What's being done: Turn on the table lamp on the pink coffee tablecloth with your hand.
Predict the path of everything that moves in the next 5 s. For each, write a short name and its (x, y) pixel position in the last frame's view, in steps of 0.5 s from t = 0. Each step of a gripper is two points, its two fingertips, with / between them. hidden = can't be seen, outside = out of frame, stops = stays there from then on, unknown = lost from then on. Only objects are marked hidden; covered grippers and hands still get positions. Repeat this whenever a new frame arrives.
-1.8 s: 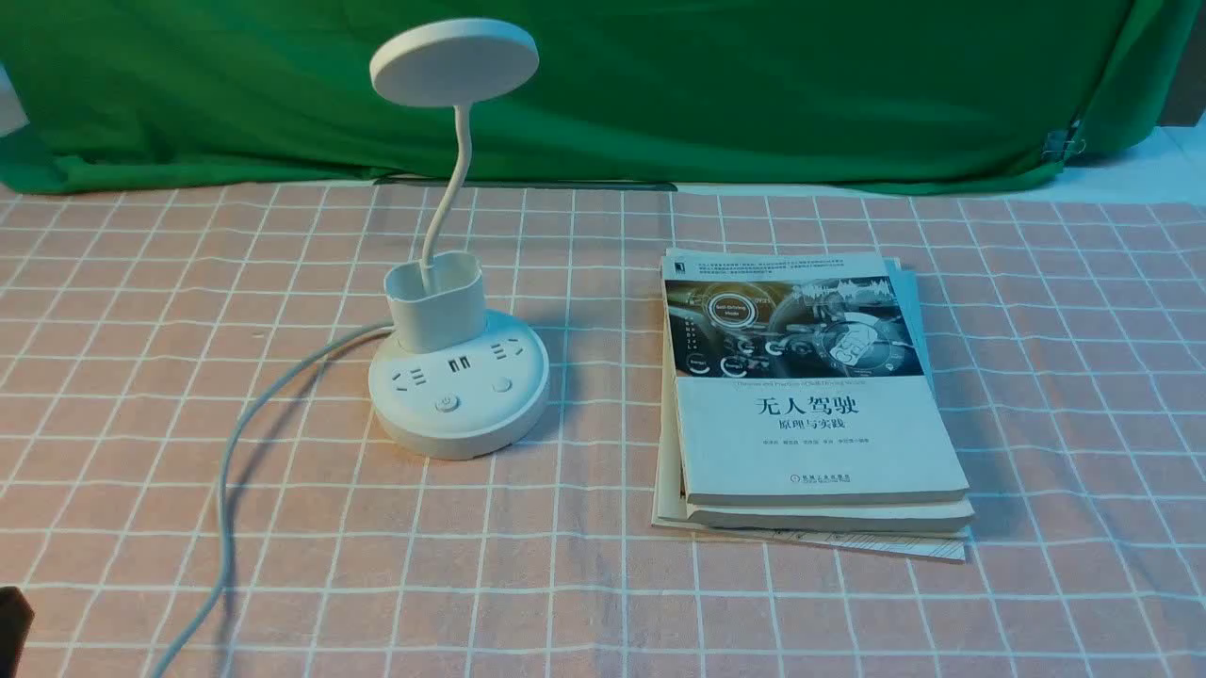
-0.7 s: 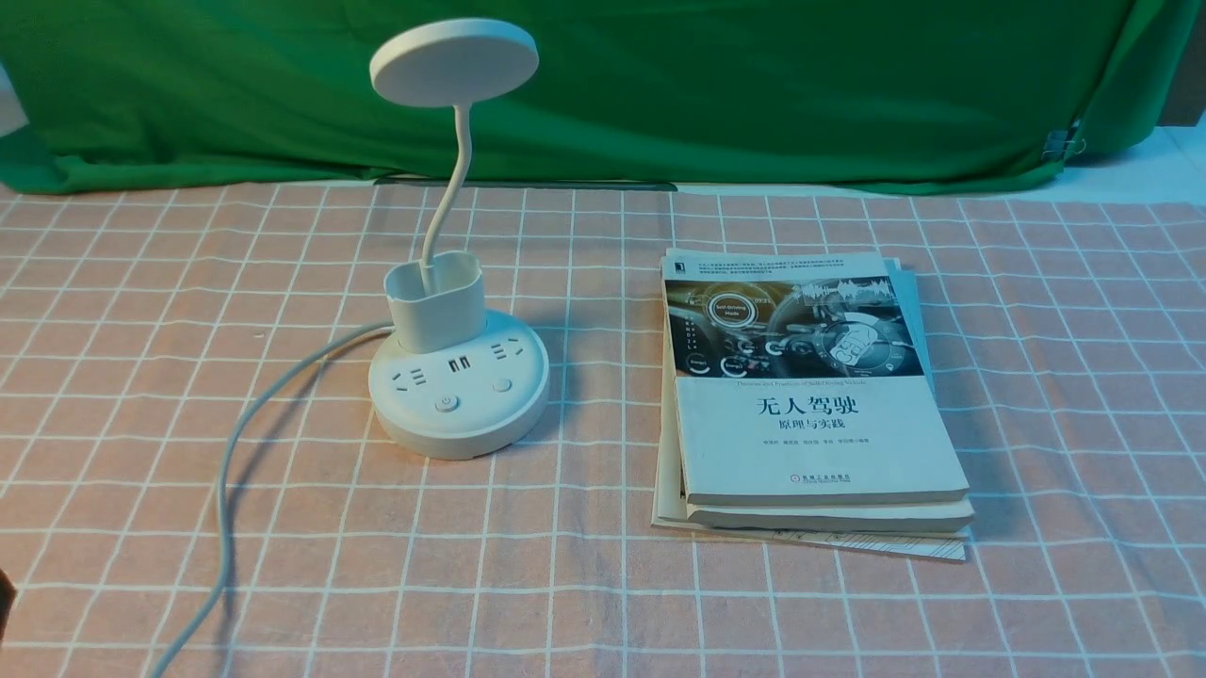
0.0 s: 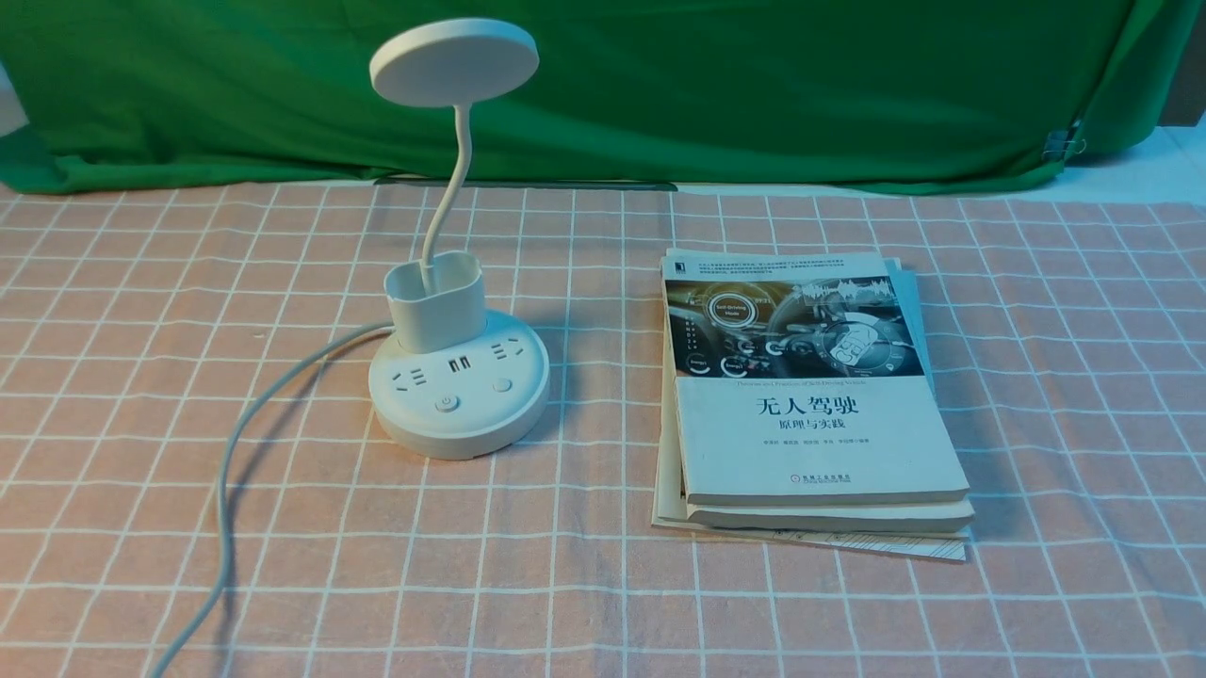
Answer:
robot's left gripper: outside (145, 342)/(149, 341) (486, 377)/(486, 377) (512, 369)/(512, 369) (504, 376)/(504, 376) (504, 389)/(505, 389) (515, 411)/(516, 411) (512, 387)/(512, 387) (505, 383)/(505, 384) (504, 345)/(504, 345) (424, 497)/(424, 497)

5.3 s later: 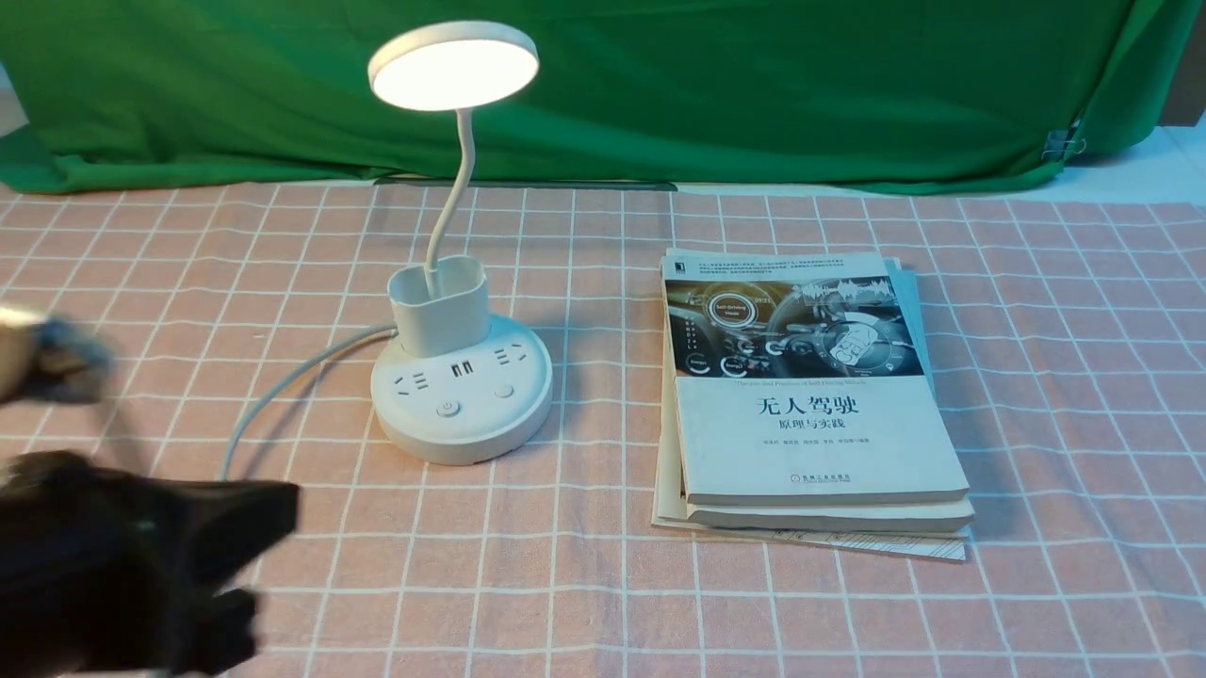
robot's left gripper: (289, 514)/(290, 515) (20, 504)/(21, 505) (25, 519)/(27, 520) outside (18, 623)/(24, 624) (19, 623)/(28, 624) stops

